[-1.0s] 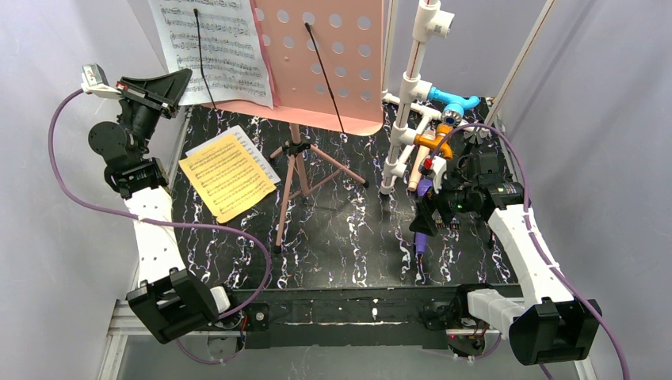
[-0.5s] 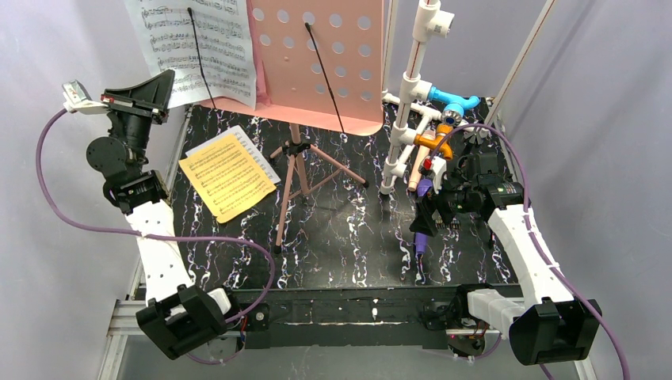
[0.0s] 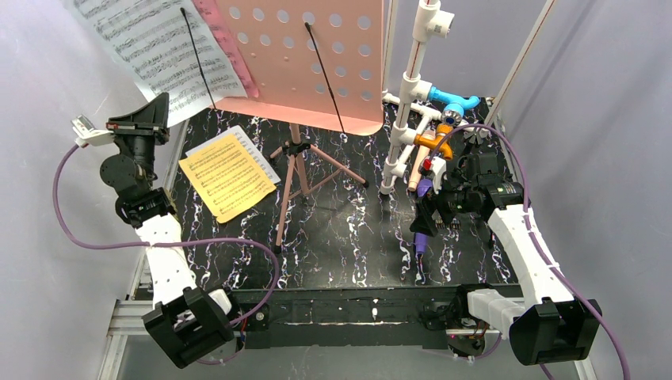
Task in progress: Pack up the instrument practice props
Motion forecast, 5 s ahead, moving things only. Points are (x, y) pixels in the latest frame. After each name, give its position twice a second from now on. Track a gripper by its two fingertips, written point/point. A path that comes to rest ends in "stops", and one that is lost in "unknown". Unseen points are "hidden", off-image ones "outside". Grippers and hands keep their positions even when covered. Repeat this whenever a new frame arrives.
white sheet music page: (160, 40) (156, 40) (149, 41) (133, 46) (117, 52) (133, 103) (184, 152) (215, 177) (218, 181) (219, 184) (220, 187)
robot's left gripper: (165, 94)/(165, 94) (164, 97)/(164, 97) (150, 85)/(150, 85) (117, 96)/(117, 96) (127, 127)/(127, 127) (143, 161)/(143, 161) (199, 192)/(199, 192) (207, 202)/(207, 202) (205, 218)/(211, 201) (198, 220)/(207, 192) (204, 204)/(216, 178)

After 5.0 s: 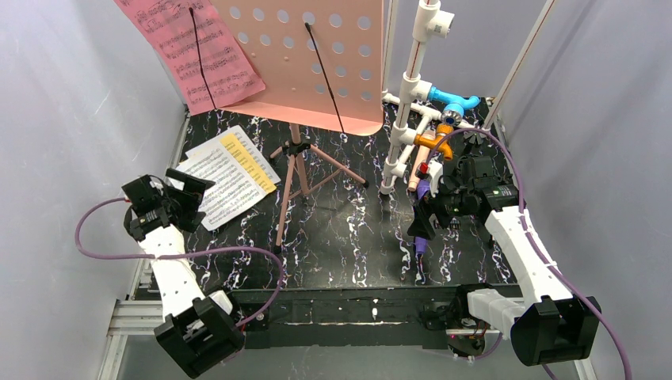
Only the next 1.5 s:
robot's left gripper: (203, 211)/(213, 184) (214, 193)/(226, 172) (206, 168)/(222, 150) (212, 168)/(219, 145)

